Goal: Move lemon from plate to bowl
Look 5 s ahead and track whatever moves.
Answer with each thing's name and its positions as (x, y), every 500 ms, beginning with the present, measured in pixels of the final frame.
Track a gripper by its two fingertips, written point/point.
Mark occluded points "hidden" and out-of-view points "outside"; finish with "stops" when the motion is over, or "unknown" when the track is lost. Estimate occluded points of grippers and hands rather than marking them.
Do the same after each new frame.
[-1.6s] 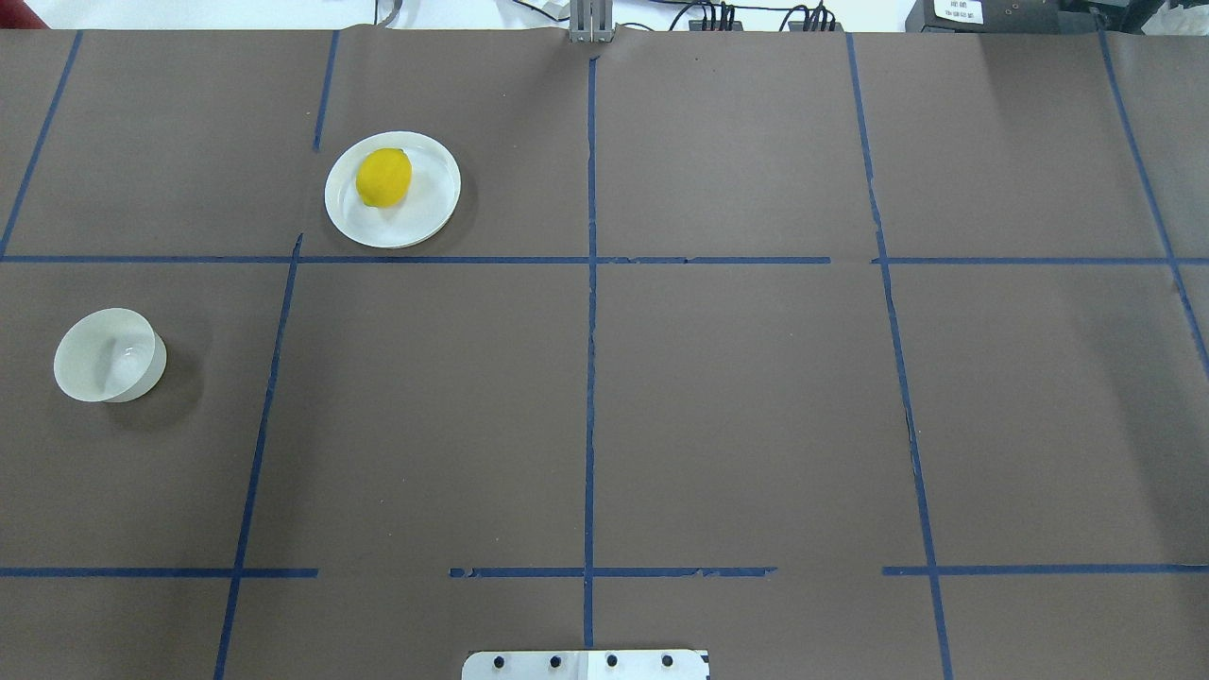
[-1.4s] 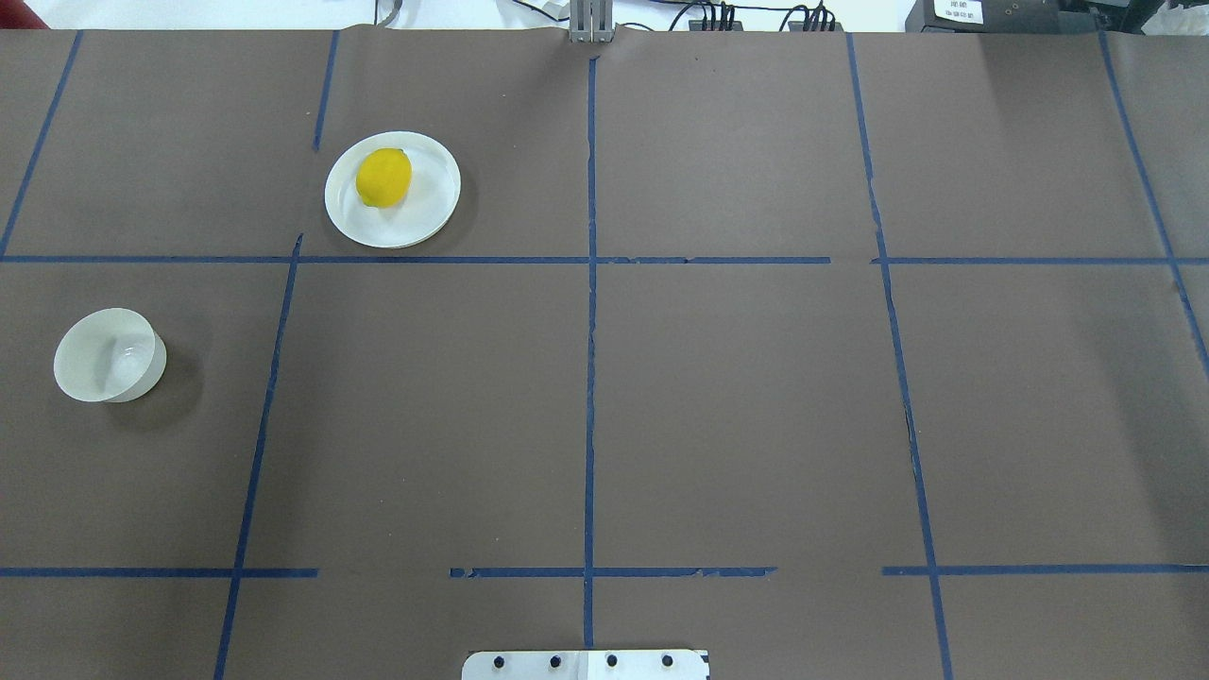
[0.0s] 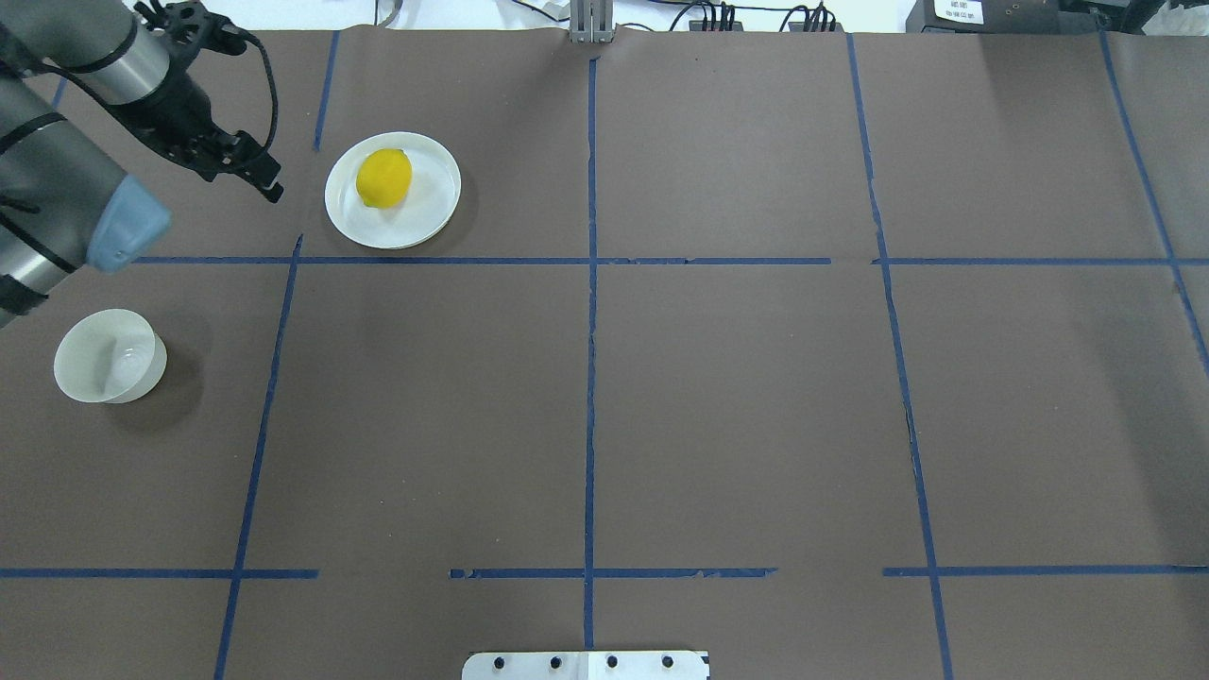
yellow lemon: (383, 178) (383, 178) (383, 178) (381, 176) (377, 172) (329, 189) (211, 241) (63, 337) (56, 354) (80, 356) (85, 357)
black robot gripper: (276, 198)/(270, 172) (328, 191)/(326, 165) (380, 183)/(382, 158) (403, 179)/(406, 154) (404, 178)/(406, 154) (361, 196)/(361, 172) (249, 245)/(244, 224) (107, 339)/(101, 320) (101, 357)/(96, 337) (122, 360)/(117, 339) (127, 361)/(121, 340)

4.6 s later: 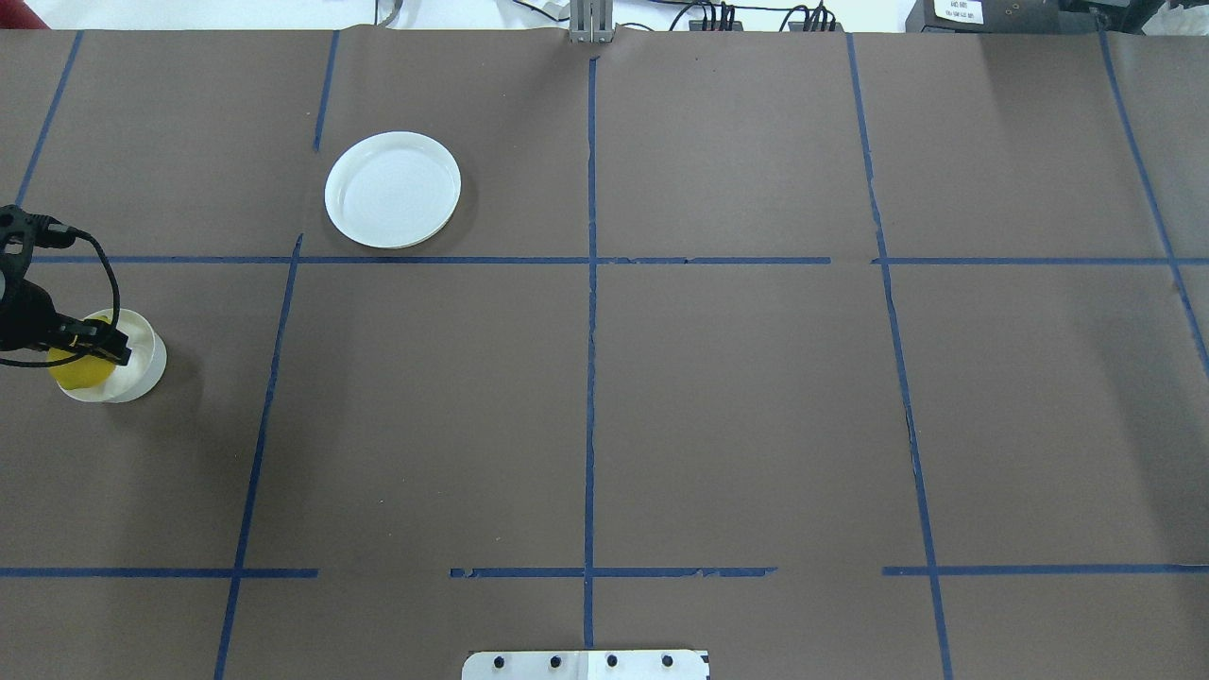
yellow lemon: (85, 357) (90, 358) (114, 361) stops

